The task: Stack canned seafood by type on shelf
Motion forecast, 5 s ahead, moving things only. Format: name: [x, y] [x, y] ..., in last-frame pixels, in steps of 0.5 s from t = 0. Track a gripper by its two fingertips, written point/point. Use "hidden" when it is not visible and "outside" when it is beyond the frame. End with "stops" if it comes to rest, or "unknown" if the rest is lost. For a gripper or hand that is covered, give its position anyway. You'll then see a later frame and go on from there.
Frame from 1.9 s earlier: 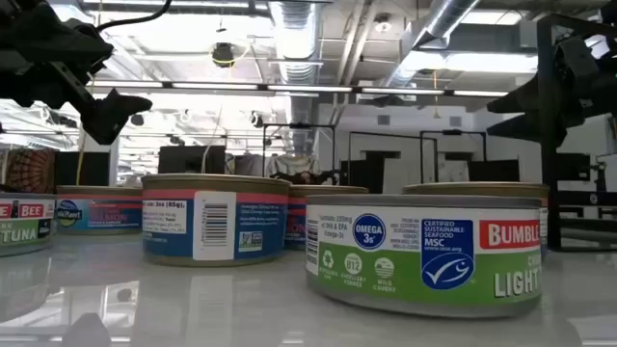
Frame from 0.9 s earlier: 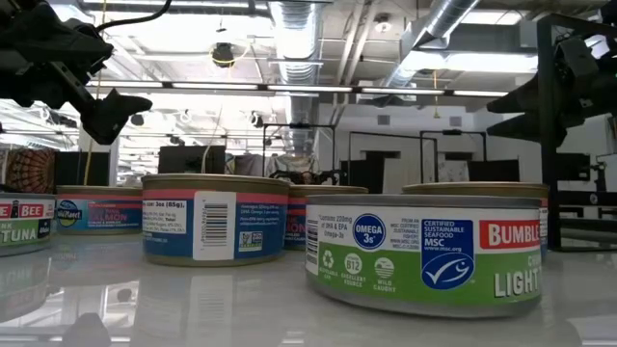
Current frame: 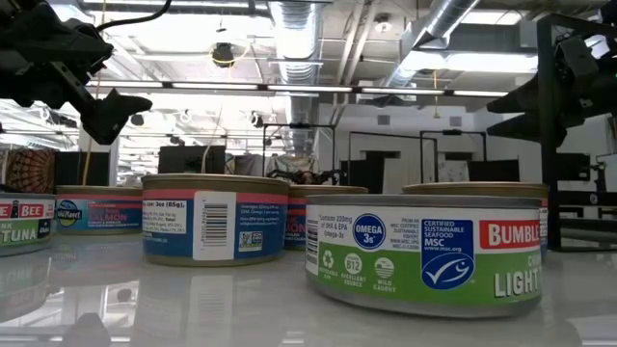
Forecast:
robot's left gripper: [146, 111]/[112, 63] [146, 111]/[112, 63] [156, 108]/[128, 66] [156, 110]/[130, 66] [163, 105]/[141, 67] [177, 81]/[149, 47] [185, 81]/[148, 47] [177, 117]/[129, 105] [200, 147]/[128, 147] [202, 131]/[118, 147] [177, 163]/[105, 188]
robot's right gripper: [487, 109]/[487, 131] [487, 109]/[487, 131] [487, 109]/[487, 131] [487, 108]/[487, 130] [488, 99]/[485, 125] [461, 66]/[456, 95] [442, 65]/[435, 88] [417, 68]/[415, 85] [409, 37]/[403, 62] outside/[383, 13] outside/[378, 16]

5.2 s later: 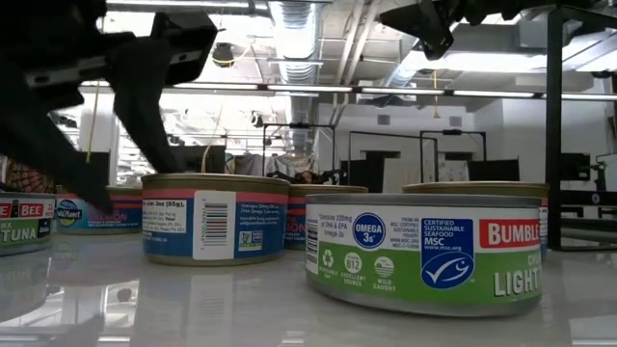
blue and pink salmon can: [215, 220] [247, 215] [231, 198] [213, 183] [213, 184] [202, 185] [191, 186] [216, 180] [331, 150] [424, 132] [433, 163]
robot's left gripper: [166, 185]/[114, 209] [189, 202]/[188, 202] [150, 225]/[150, 225] [168, 148]/[143, 153] [267, 45]/[197, 4] [275, 113]/[205, 77] [231, 192]/[150, 187] [254, 170]/[214, 167] [388, 93]/[386, 78] [426, 129]/[433, 115] [434, 156]/[444, 140]
robot's right gripper: outside/[378, 16] outside/[379, 18] outside/[379, 19] outside/[379, 19] outside/[388, 33] outside/[428, 2] outside/[422, 9] [445, 19]/[430, 44] [460, 5]/[453, 28] [485, 7]/[481, 28] [492, 15]/[488, 37]

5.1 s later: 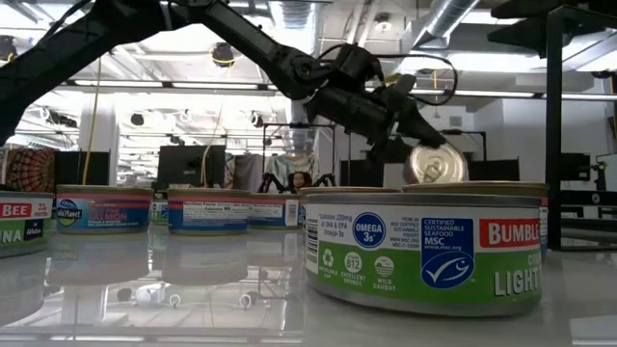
blue and pink salmon can: [435, 170] [426, 169] [418, 168] [417, 168] [418, 168] [412, 167] [397, 172] [394, 172] [412, 168] [439, 164] [460, 163]
robot's left gripper: [433, 159]/[445, 141] [422, 151]/[433, 131] [415, 151]/[427, 148] [400, 162]/[417, 155] [406, 160]/[417, 154] [394, 160]/[404, 145] [390, 165]/[405, 147] [388, 172]/[401, 162] [412, 156]/[422, 144] [440, 130]/[452, 111] [454, 164]/[469, 144]
robot's right gripper: [492, 14]/[489, 37] [493, 13]/[488, 37] [492, 13]/[487, 36] [477, 18]/[474, 40] [476, 15]/[473, 37] [485, 10]/[481, 33] [487, 7]/[482, 31] [487, 6]/[481, 30] outside/[484, 25] outside/[502, 5] outside/[504, 4]

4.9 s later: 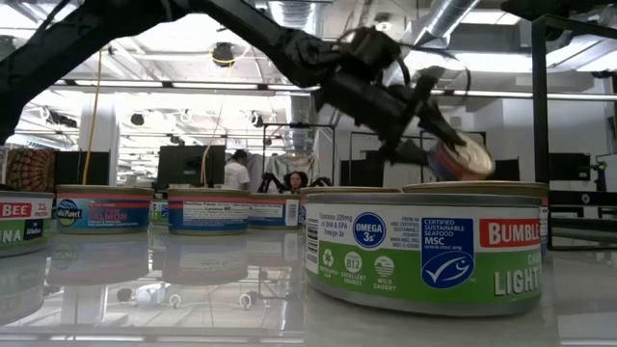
blue and pink salmon can: [461, 161] [455, 170] [449, 178] stops
green and white tuna can: [14, 225] [14, 225] [14, 225] [14, 225] [14, 225] [14, 225] [14, 225] [14, 225] [14, 225] [14, 225] [27, 227]
robot's left gripper: [450, 162]/[465, 143] [447, 169]/[464, 147] [420, 181]/[445, 158] [446, 135]/[462, 143] [456, 135]/[473, 141] [420, 129]/[434, 134] [379, 120]/[386, 124] [286, 92]/[288, 88] [216, 140]/[197, 139] [85, 116]/[11, 91] [54, 226]/outside
robot's right gripper: outside/[504, 5] outside/[505, 1] outside/[505, 4] outside/[505, 2] outside/[490, 5] outside/[487, 26] [488, 42]/[489, 59] [416, 75]/[418, 86] [350, 72]/[353, 84] [361, 31]/[362, 49] [356, 21]/[357, 40]

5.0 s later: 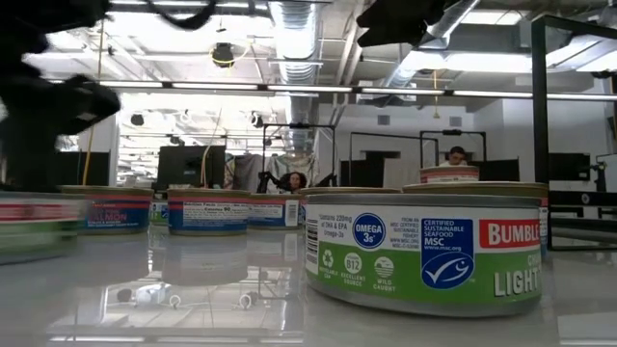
green and white tuna can: [27, 227] [187, 219] [187, 219] [187, 219] [175, 199] [171, 184] [191, 188] [197, 188] [201, 193] [210, 226] [212, 226]
robot's left gripper: [54, 226]/outside [225, 117]/[208, 125] [191, 159]/[161, 184] [175, 192]/[140, 220] [155, 225]/[154, 226] [118, 241]/[117, 241] [160, 173]/[157, 174] [191, 125]/[176, 123] [203, 160]/[196, 164] [197, 153]/[172, 146] [183, 204]/[102, 250]
robot's right gripper: [356, 21]/[357, 40] [367, 16]/[366, 36] [370, 16]/[372, 36] [371, 14]/[372, 34] [371, 13]/[372, 33] [371, 13]/[372, 33] [371, 14]/[372, 34] [379, 16]/[379, 36] outside/[392, 19] outside/[392, 19] outside/[391, 23]

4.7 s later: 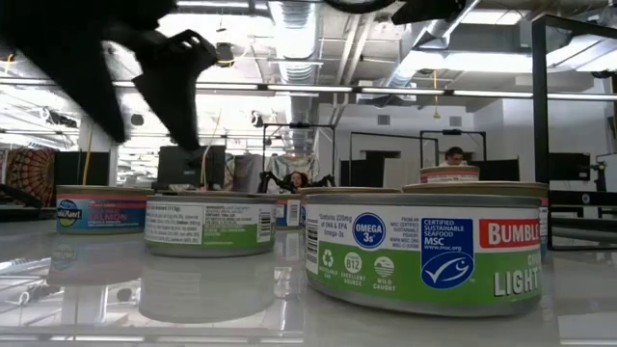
green and white tuna can: [210, 226] [213, 226] [237, 214] [261, 202] [285, 190] [312, 188] [309, 188] [291, 189] [262, 188] [325, 44] [405, 68]
green and white tuna can: [423, 254] [423, 254] [438, 252] [453, 250] [469, 248] stops
robot's left gripper: [189, 152]/[123, 150] [205, 206]/[159, 249] [221, 222]/[219, 223] [219, 248]/[219, 248] [199, 139]/[199, 139] [298, 72]/[256, 44] [348, 97]/[287, 80] [328, 174]/[270, 178] [282, 189]/[260, 192] [345, 49]/[340, 43] [411, 69]/[417, 55]
robot's right gripper: outside/[392, 19] outside/[391, 22] outside/[391, 22] [395, 0]/[392, 23] outside/[392, 23] [399, 5]/[395, 28] outside/[412, 21] outside/[415, 3] outside [451, 28]/[443, 46] [465, 23]/[466, 35]

